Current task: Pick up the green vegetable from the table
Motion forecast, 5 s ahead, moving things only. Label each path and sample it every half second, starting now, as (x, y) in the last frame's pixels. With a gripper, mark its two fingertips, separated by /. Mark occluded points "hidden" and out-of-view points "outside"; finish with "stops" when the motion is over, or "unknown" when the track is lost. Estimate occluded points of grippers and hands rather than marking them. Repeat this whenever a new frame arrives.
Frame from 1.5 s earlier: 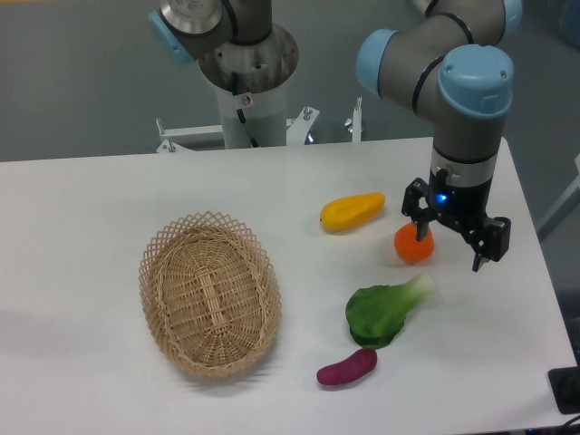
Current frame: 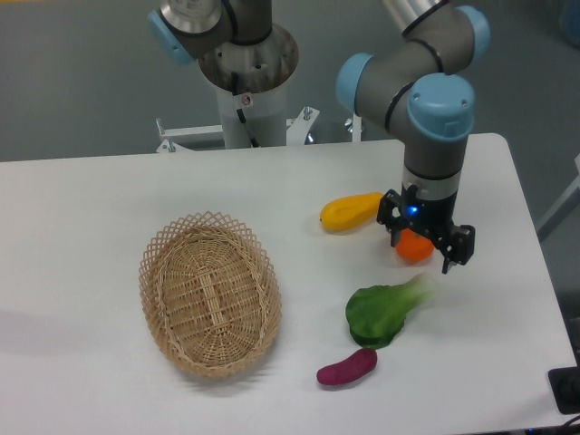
green bok choy: (385, 311) (385, 311) (385, 311) (385, 311) (385, 311) (387, 312) (391, 314) (394, 304) (393, 292) (394, 289) (395, 287)
gripper: (443, 267)/(396, 243) (442, 289)/(399, 263) (442, 298)/(405, 267) (434, 294)/(399, 263) (431, 300)/(397, 269) (424, 294)/(410, 281) (428, 292)/(414, 280) (443, 282)/(431, 271) (425, 269)/(411, 258) (438, 260)/(419, 251) (436, 257)/(417, 248)

